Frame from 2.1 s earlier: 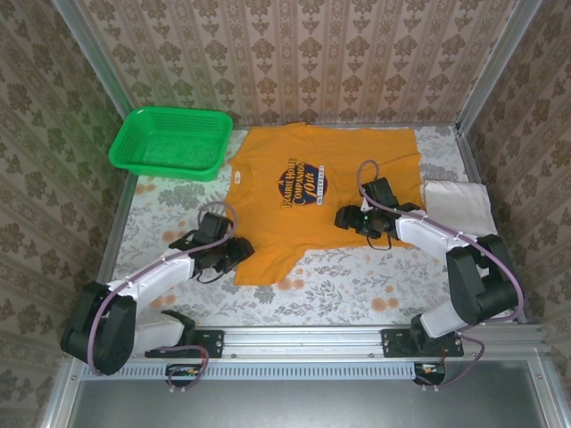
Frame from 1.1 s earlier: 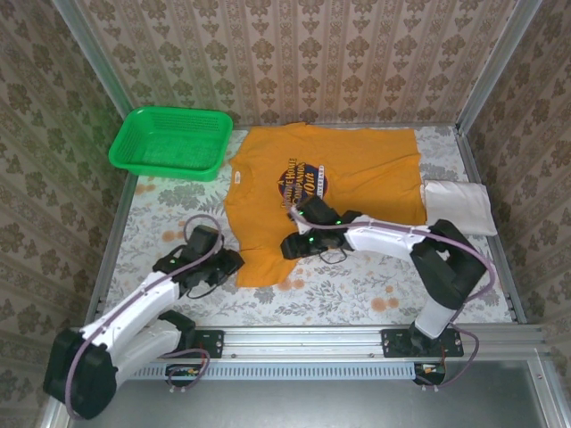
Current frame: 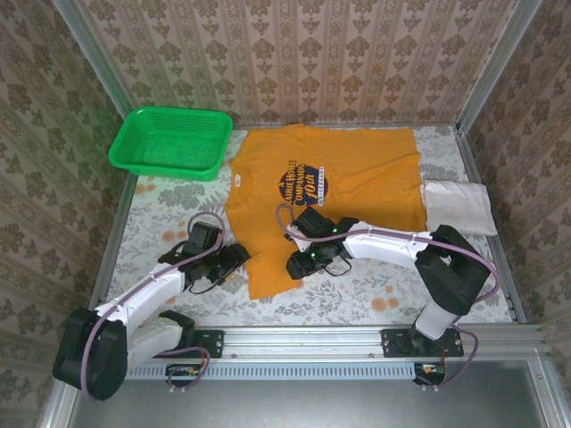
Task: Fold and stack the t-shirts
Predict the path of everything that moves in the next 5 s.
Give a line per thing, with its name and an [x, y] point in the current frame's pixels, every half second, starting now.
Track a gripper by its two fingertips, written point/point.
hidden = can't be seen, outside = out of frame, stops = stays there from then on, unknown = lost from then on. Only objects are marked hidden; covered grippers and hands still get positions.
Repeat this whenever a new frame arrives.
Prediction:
robot's left gripper: [233, 271]/[246, 258] [230, 260]/[239, 250] [235, 258]/[243, 250] [250, 265]/[257, 259] [247, 269]/[255, 261] [249, 267]/[256, 261] [250, 267]/[255, 263] [254, 265]/[258, 263] [253, 266]/[257, 262] [255, 265]/[255, 265] [247, 262]/[247, 262]
robot's right gripper: [292, 274]/[301, 270] [284, 285]/[287, 284] [299, 280]/[303, 279] [300, 254]/[306, 253] [305, 248]/[311, 247] [305, 248]/[311, 247] [306, 249]/[311, 248] [306, 249]/[311, 248] [325, 236]/[330, 237] [349, 231]/[355, 232] [425, 233]/[432, 240]

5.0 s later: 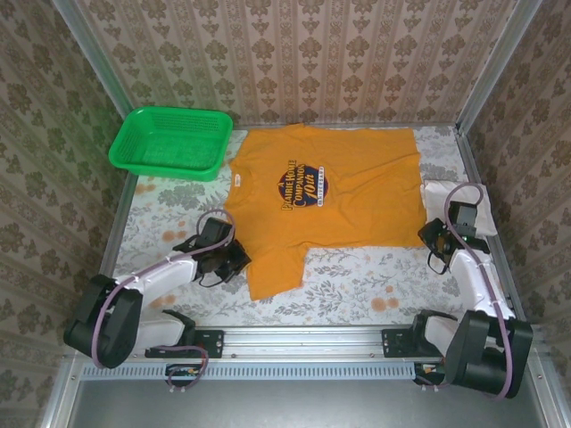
orange printed t-shirt: [320, 197] [317, 200] [317, 200] [317, 200] [317, 200] [317, 196] [317, 192] [317, 185] [320, 177] stops
robot's left gripper: [248, 263]/[248, 263] [235, 262]/[235, 262] [237, 265]/[237, 265] [238, 264]/[238, 264] [238, 264]/[238, 264] [238, 262]/[238, 262] [231, 239]/[231, 239] [231, 212]/[231, 212] [233, 187]/[233, 187] [236, 169]/[236, 169] [239, 167]/[239, 167]
robot's right gripper: [425, 233]/[432, 240] [424, 241]/[430, 249] [418, 250]/[424, 258] [420, 253]/[421, 254] [418, 249]/[424, 256] [423, 249]/[423, 249] [430, 238]/[431, 238] [428, 222]/[428, 223] [427, 200]/[427, 200] [426, 195]/[426, 195] [424, 191]/[424, 192]

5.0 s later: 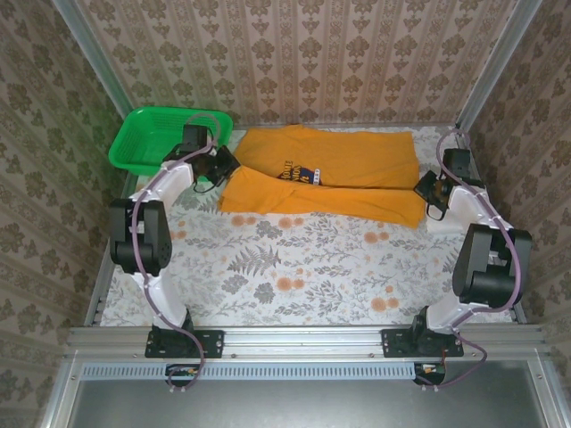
orange printed t-shirt: [322, 174] [322, 173] [322, 173] [322, 173] [322, 173] [318, 183] [314, 195] stops
robot's left gripper: [239, 167]/[239, 167] [241, 163]/[241, 163] [240, 166]/[245, 161] [250, 172]/[265, 158] [247, 195]/[262, 181] [236, 215]/[251, 202] [227, 245]/[244, 230] [213, 245]/[220, 237] [214, 245]/[214, 245] [216, 241]/[216, 241] [216, 241]/[216, 241]
robot's right gripper: [424, 191]/[424, 192] [420, 188]/[420, 188] [413, 180]/[421, 187] [409, 199]/[422, 209] [412, 217]/[412, 217] [415, 221]/[416, 221] [401, 219]/[419, 229] [292, 235]/[309, 225] [252, 246]/[263, 233] [267, 235]/[269, 233] [264, 239]/[272, 229]

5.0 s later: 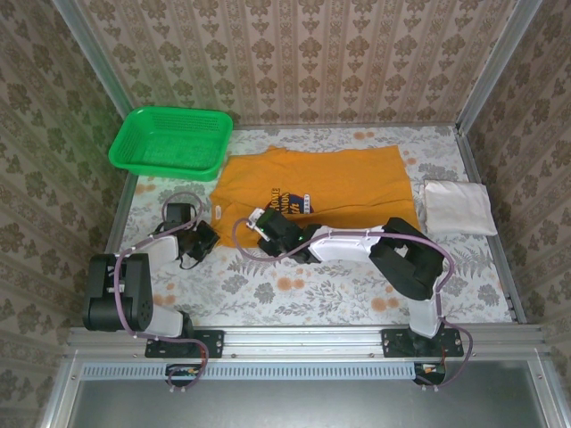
orange printed t-shirt: [313, 198] [313, 198] [313, 198] [313, 198] [313, 198] [313, 198] [313, 198] [312, 199] [311, 199] [309, 202] [309, 212]
robot's left gripper: [216, 241]/[216, 241] [216, 241]/[216, 241] [215, 242]/[215, 242] [210, 246]/[211, 243] [222, 228]/[225, 224] [220, 242]/[220, 242] [221, 239]/[221, 239] [217, 245]/[217, 245] [216, 245]/[216, 245] [213, 223]/[219, 216] [237, 221]/[244, 215]
robot's right gripper: [264, 239]/[272, 229] [265, 237]/[265, 237] [272, 232]/[272, 232] [272, 240]/[283, 227] [284, 222]/[295, 218] [274, 235]/[282, 236] [270, 228]/[278, 230] [276, 226]/[276, 226] [275, 217]/[280, 218] [302, 200]/[316, 204] [350, 205]/[364, 212]

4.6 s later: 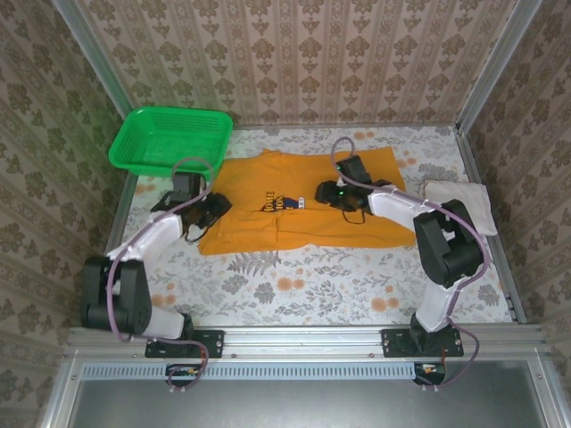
orange printed t-shirt: [309, 202] [309, 214] [309, 223] [309, 228] [309, 233] [314, 234] [321, 232] stops
robot's left gripper: [221, 213]/[228, 207] [237, 224]/[244, 218] [231, 249]/[238, 243] [216, 233]/[229, 222] [207, 211]/[224, 200] [216, 196]/[236, 186] [242, 165]/[258, 165] [240, 176]/[253, 179] [247, 182]/[249, 182] [253, 180]/[253, 180] [255, 168]/[255, 168]
robot's right gripper: [319, 195]/[333, 200] [352, 209]/[366, 216] [360, 240]/[373, 249] [357, 219]/[371, 226] [354, 194]/[368, 200] [374, 195]/[386, 202] [376, 181]/[389, 188] [376, 191]/[389, 198] [376, 191]/[389, 198] [381, 178]/[395, 185] [405, 172]/[417, 178]

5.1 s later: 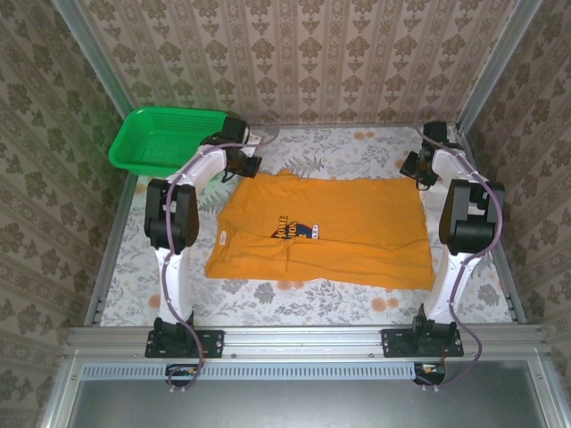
orange printed t-shirt: [322, 230] [322, 230] [322, 230] [321, 229] [321, 234] [320, 243] [319, 248] stops
robot's left gripper: [254, 170]/[254, 170] [251, 171]/[251, 171] [250, 171]/[250, 171] [248, 163]/[248, 163] [243, 181]/[243, 181] [235, 196]/[235, 196] [230, 203]/[230, 203] [227, 213]/[227, 213] [222, 222]/[222, 222] [221, 213]/[221, 213] [223, 230]/[223, 230]
robot's right gripper: [406, 172]/[417, 178] [407, 174]/[417, 179] [412, 178]/[412, 178] [414, 182]/[415, 182] [422, 195]/[422, 195] [426, 219]/[427, 219] [430, 236]/[430, 236] [430, 247]/[430, 247] [428, 249]/[428, 249] [432, 200]/[432, 200] [426, 237]/[426, 237]

